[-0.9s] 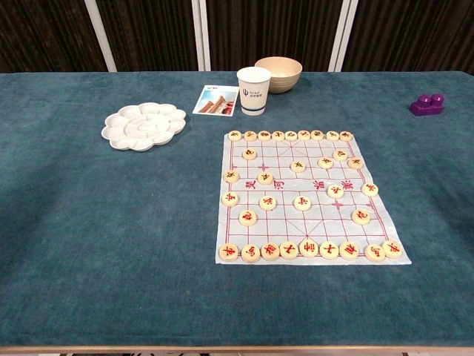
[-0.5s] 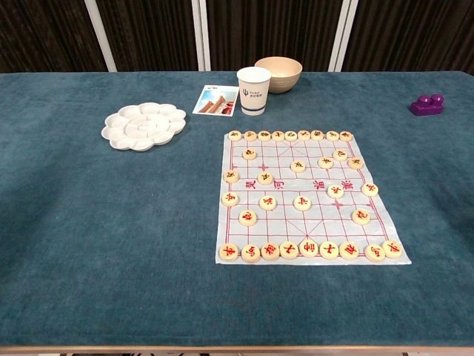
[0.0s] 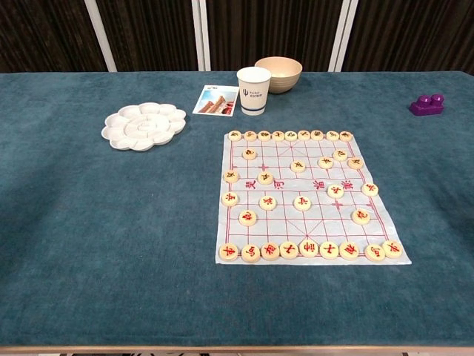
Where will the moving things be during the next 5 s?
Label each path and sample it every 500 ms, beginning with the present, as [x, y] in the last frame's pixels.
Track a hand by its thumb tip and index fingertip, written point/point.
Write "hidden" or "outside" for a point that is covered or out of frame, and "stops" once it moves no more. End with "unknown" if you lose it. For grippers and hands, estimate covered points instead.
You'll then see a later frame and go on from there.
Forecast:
silver robot hand with black fingers: outside outside [410, 169]/[378, 128] [360, 189]/[340, 159] [330, 201]/[316, 175] [319, 204]/[309, 183] [316, 207]/[309, 188] [315, 213]/[307, 194] [310, 213]/[303, 194] [307, 213]/[301, 194] [303, 213]/[298, 196]

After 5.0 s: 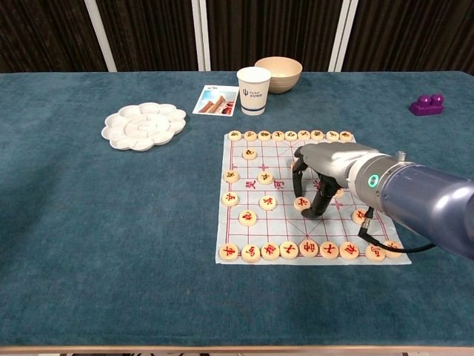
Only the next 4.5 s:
round wooden xiangqi piece with red character: [302, 204] [302, 202] [302, 194] [307, 186] [299, 190] stops
silver robot hand with black fingers: [303, 213]/[298, 196] [302, 210]/[300, 193] [301, 202]/[299, 185] [305, 194]/[303, 178] [298, 197]/[296, 182] [300, 197]/[298, 182] [300, 198]/[297, 182] [300, 200]/[295, 183] [292, 156]/[282, 129] [400, 119]/[374, 48]

